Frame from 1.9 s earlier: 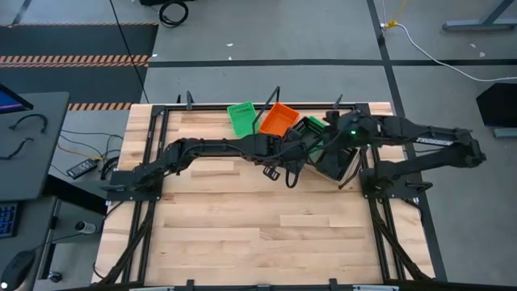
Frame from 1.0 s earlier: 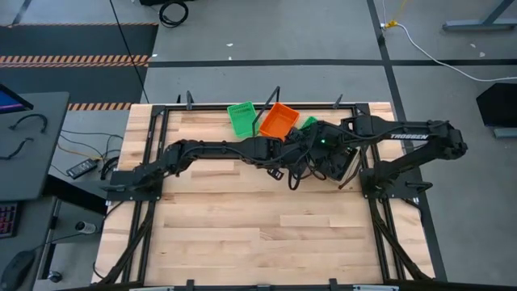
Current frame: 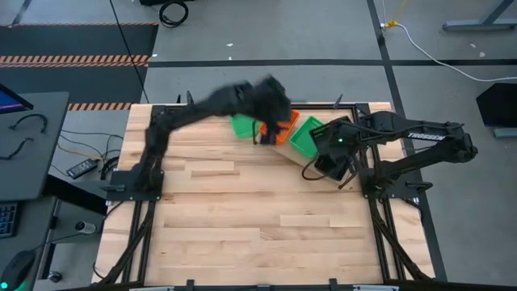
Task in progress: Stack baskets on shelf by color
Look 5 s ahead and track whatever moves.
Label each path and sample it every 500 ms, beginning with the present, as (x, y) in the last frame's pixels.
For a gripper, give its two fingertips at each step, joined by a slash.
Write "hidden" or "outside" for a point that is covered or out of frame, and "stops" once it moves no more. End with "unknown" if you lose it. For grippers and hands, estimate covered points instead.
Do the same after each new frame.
black plastic basket: (330, 137) (334, 141) (336, 150) (336, 154) (335, 156) stops
robot's left gripper: (291, 119)/(288, 131) (285, 115)/(283, 123) (284, 115)/(281, 123) (284, 115)/(281, 123) (284, 115)/(281, 123) (283, 116)/(281, 124) (284, 105)/(282, 111) (302, 108)/(301, 112) (273, 115)/(273, 116) (244, 130)/(245, 132) (241, 148)/(241, 150)
robot's right gripper: (335, 150)/(334, 150) (344, 157)/(343, 157) (346, 166)/(345, 166) (345, 170)/(343, 169) (343, 171)/(341, 168) (346, 173)/(343, 170) (336, 168)/(335, 164) (336, 168)/(335, 163) (345, 171)/(344, 166) (328, 176)/(329, 169) (316, 173)/(319, 166)

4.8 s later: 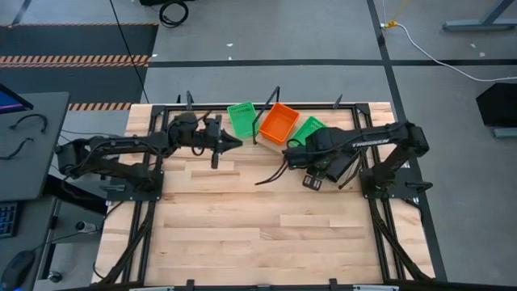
black plastic basket: (336, 160) (336, 160) (336, 160) (336, 160) (334, 156) (335, 148) (336, 150) (337, 151) (335, 153) stops
robot's left gripper: (243, 142)/(243, 144) (239, 151)/(239, 153) (240, 159)/(240, 162) stops
robot's right gripper: (317, 171)/(320, 165) (315, 174)/(319, 165) (320, 174)/(324, 165) (327, 178)/(331, 170) (329, 171)/(330, 171) (332, 163)/(332, 162) (328, 167)/(329, 166) (329, 170)/(329, 169) (329, 171)/(329, 170) (326, 175)/(328, 172) (319, 180)/(322, 174)

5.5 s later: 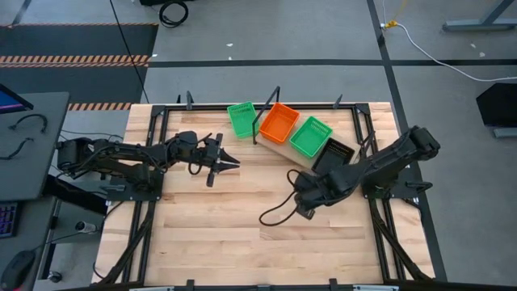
robot's left gripper: (240, 163)/(240, 166) (240, 168)/(239, 171) (240, 167)/(240, 171) (240, 165)/(240, 169) (231, 145)/(232, 148) (229, 133)/(229, 134) (240, 131)/(241, 133) (239, 138)/(241, 142) (242, 132)/(245, 143) (241, 128)/(244, 137) (240, 130)/(241, 134)
robot's right gripper: (305, 195)/(308, 189) (317, 191)/(320, 185) (322, 183)/(326, 178) (324, 178)/(328, 173) (309, 191)/(313, 185) (308, 198)/(312, 192) (302, 173)/(307, 169) (301, 175)/(306, 170) (301, 174)/(305, 170) (300, 170)/(305, 165) (300, 166)/(305, 162)

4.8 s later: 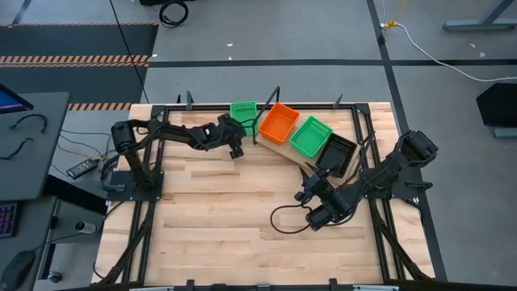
green plastic basket: (244, 119) (236, 119) (238, 144) (244, 157) (249, 171) (252, 177) (254, 178) (255, 179) (255, 179) (254, 179) (260, 174)
robot's left gripper: (241, 131)/(243, 137) (238, 140)/(238, 140) (238, 159)/(238, 160) (245, 190)/(245, 190) (247, 195)/(247, 195) (249, 198)/(249, 198) (250, 198)/(250, 198) (251, 194)/(252, 201) (239, 179)/(241, 189) (226, 177)/(227, 185) (227, 177)/(228, 186)
robot's right gripper: (300, 166)/(305, 162) (300, 166)/(305, 161) (297, 173)/(301, 168) (272, 203)/(272, 196) (259, 200)/(258, 194) (258, 197)/(257, 189) (257, 199)/(256, 190) (260, 201)/(259, 193) (262, 199)/(261, 191) (253, 202)/(253, 195) (257, 200)/(257, 194)

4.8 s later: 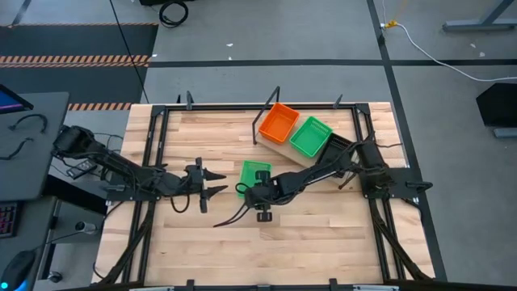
green plastic basket: (254, 179) (268, 165) (293, 139) (310, 127) (308, 135) (306, 138) stops
robot's left gripper: (227, 177)/(228, 186) (227, 177)/(228, 186) (227, 178)/(228, 186) (227, 180)/(228, 189) (227, 180)/(228, 189) (227, 180)/(228, 189) (227, 180)/(228, 189) (225, 174)/(227, 183) (222, 174)/(224, 184) (210, 178)/(210, 179) (200, 179)/(200, 179)
robot's right gripper: (254, 202)/(254, 194) (259, 195)/(259, 195) (294, 154)/(294, 153) (306, 142)/(306, 142) (304, 147)/(304, 147) (302, 153)/(302, 152) (298, 156)/(301, 149) (299, 152)/(302, 145) (299, 169)/(300, 161) (313, 172)/(313, 171) (327, 179)/(327, 179)

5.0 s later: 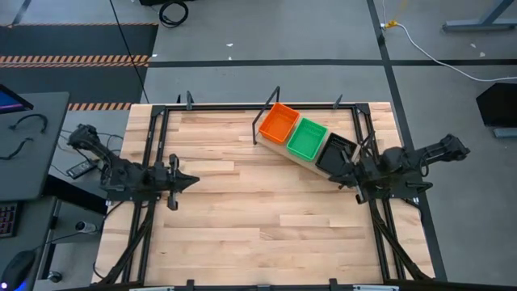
robot's left gripper: (200, 179)/(200, 179) (195, 181)/(195, 181) (193, 182)/(193, 182) (197, 172)/(197, 172) (201, 163)/(201, 163) stops
robot's right gripper: (327, 179)/(327, 179) (329, 182)/(329, 182) (329, 184)/(329, 184) (328, 178)/(328, 178) (326, 177)/(326, 177) (325, 169)/(325, 169) stops

